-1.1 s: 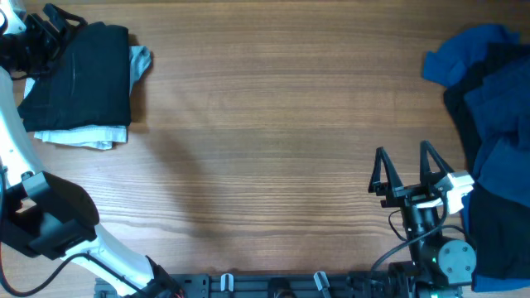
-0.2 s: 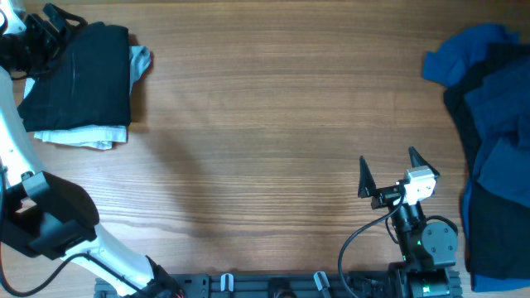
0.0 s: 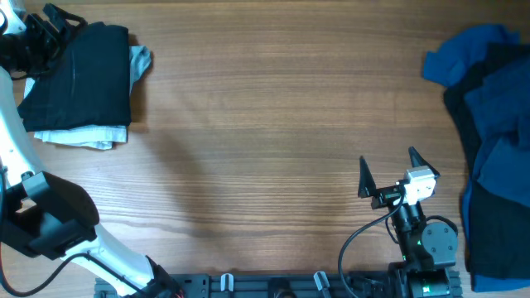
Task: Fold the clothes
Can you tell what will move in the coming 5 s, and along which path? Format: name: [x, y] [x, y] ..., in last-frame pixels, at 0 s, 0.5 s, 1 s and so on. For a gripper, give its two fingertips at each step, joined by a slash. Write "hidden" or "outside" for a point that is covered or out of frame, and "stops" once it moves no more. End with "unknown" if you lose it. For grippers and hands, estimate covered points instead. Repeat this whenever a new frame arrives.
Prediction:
robot's left gripper: [65, 55]/[85, 23] [65, 55]/[85, 23] [69, 44]/[93, 13] [183, 35]/[230, 38] [189, 73]/[234, 85] [180, 125]/[220, 131] [164, 148]/[203, 149] [143, 163]/[182, 156] [144, 157]/[188, 160] stops

